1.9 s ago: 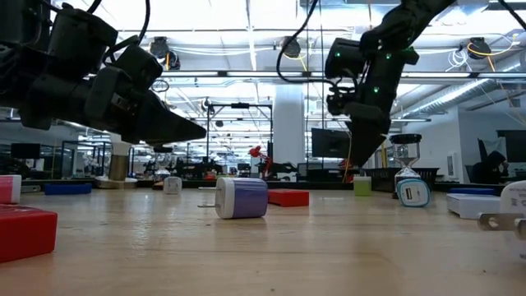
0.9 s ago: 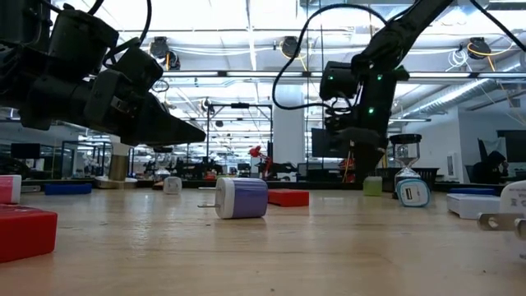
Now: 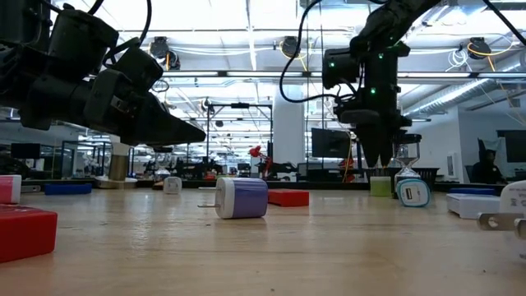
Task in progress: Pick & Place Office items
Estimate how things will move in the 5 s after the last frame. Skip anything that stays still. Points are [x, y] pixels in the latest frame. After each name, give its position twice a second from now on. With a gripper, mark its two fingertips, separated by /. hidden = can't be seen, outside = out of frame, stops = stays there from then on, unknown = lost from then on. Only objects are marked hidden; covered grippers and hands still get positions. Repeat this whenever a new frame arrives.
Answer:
green charger block: [381, 186] [381, 186] [381, 186] [380, 174] [389, 152] hidden hidden hidden hidden hidden hidden
robot's left gripper: [205, 136]/[204, 136] [205, 136]/[204, 136] [205, 136]/[204, 136] [205, 136]/[204, 136] [212, 113]/[211, 112] [219, 119]/[219, 119] [220, 121]/[219, 120] [220, 121]/[219, 121] [220, 121]/[220, 121] [220, 121]/[219, 120] [220, 126]/[220, 125]
robot's right gripper: [371, 168]/[384, 166] [373, 182]/[387, 181] [373, 188]/[383, 188] [373, 187]/[381, 187] [374, 138]/[383, 139] [389, 163]/[398, 163] [393, 176]/[402, 175] [390, 179]/[400, 178] [388, 178]/[399, 178] [386, 148]/[396, 147] [356, 118]/[356, 118]

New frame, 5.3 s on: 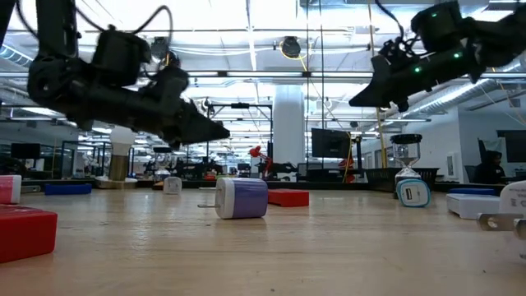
flat blue box: [473, 194] [473, 194] [473, 194] [473, 194] [473, 194] [473, 194] [473, 194] [473, 194] [465, 194] [457, 193] [448, 193]
hourglass with black caps: [406, 166] [406, 166] [406, 166] [406, 166] [406, 166] [406, 166] [406, 166] [406, 166] [402, 166] [396, 166] [392, 166]
robot's left gripper: [231, 136]/[232, 135] [265, 136]/[265, 135] [270, 119]/[271, 118] [266, 124]/[266, 123] [267, 121]/[267, 121] [271, 107]/[271, 107] [271, 109]/[271, 108] [269, 116]/[269, 116] stops
robot's right gripper: [349, 101]/[349, 101] [342, 77]/[342, 77] [354, 84]/[354, 84] [420, 115]/[420, 115] [475, 150]/[473, 148] [492, 169]/[473, 165] [453, 161]/[453, 160] [483, 175]/[484, 175] [490, 194]/[491, 194] [456, 187]/[461, 187] [426, 184]/[457, 188]

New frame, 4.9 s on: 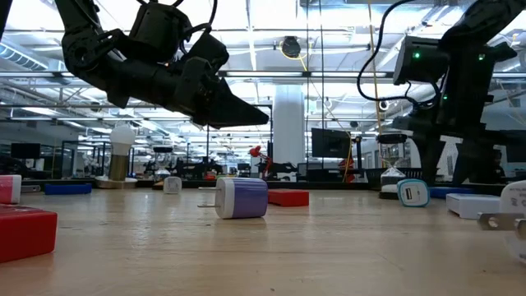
flat blue box: [450, 193] [443, 193] [441, 193] [441, 193] [441, 193] [441, 193] [440, 193] [450, 193] [452, 151] [465, 95] hidden
hourglass with black caps: [392, 166] [390, 166] [390, 166] [390, 166] [390, 166] [390, 166] [385, 167] [382, 167] stops
robot's right gripper: [428, 182]/[456, 185] [431, 192]/[456, 194] [427, 184]/[456, 188] [426, 185]/[456, 191] [429, 185]/[459, 189] [412, 175]/[444, 183] [427, 192]/[457, 196] [453, 196]/[471, 196] [435, 153]/[453, 156] [482, 70]/[507, 77] outside

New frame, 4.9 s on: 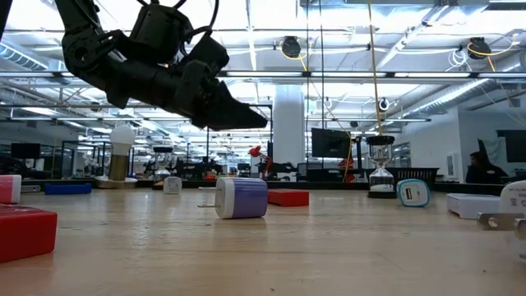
robot's left gripper: [266, 123]/[266, 123] [265, 126]/[265, 125] [265, 126]/[265, 126] [265, 126]/[265, 126] [265, 126]/[265, 126] [267, 122]/[267, 122] [273, 97]/[274, 96] [274, 88]/[274, 87] [274, 89]/[274, 88] [242, 95]/[243, 94] [202, 103]/[203, 102]
robot's right gripper: outside outside outside outside outside outside [417, 58]/[417, 58] [323, 22]/[323, 22] [313, 45]/[313, 45] [336, 55]/[336, 55] [337, 72]/[337, 72]

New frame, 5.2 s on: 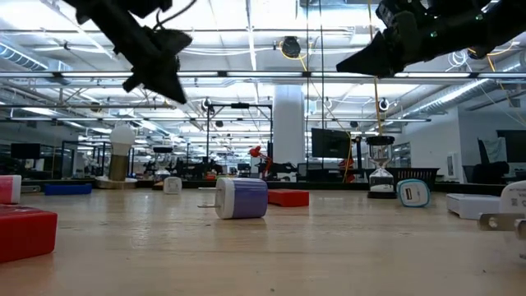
hourglass with black caps: [162, 169] [162, 169] [162, 169] [162, 169] [161, 169] [150, 124] [101, 72] hidden hidden hidden hidden
robot's left gripper: [183, 104]/[184, 104] [161, 129]/[170, 126] [152, 144]/[169, 146] [156, 154]/[174, 157] [158, 162]/[168, 165] [150, 119]/[158, 119] [112, 72]/[108, 61] outside outside outside outside
robot's right gripper: [336, 66]/[336, 66] [323, 64]/[323, 64] [320, 58]/[320, 58] [318, 46]/[318, 46] [319, 51]/[319, 51] stops

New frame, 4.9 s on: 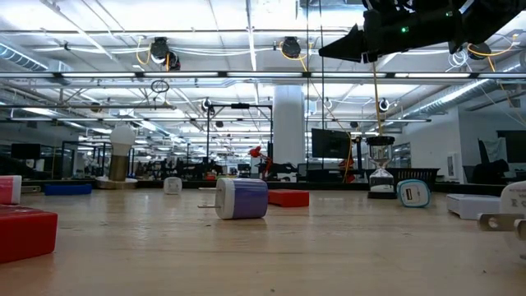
robot's left gripper: outside outside outside outside outside outside outside [132, 41]/[131, 41] [194, 94]/[194, 93] [195, 124]/[194, 124] [193, 135]/[193, 135]
robot's right gripper: [318, 51]/[318, 51] [318, 51]/[318, 51] [318, 51]/[318, 51] [318, 51]/[318, 51] [318, 51]/[318, 51] [318, 51]/[318, 51] [318, 51]/[318, 51] [319, 52]/[319, 52] [315, 59]/[315, 59] [311, 62]/[311, 62] [307, 68]/[307, 68]

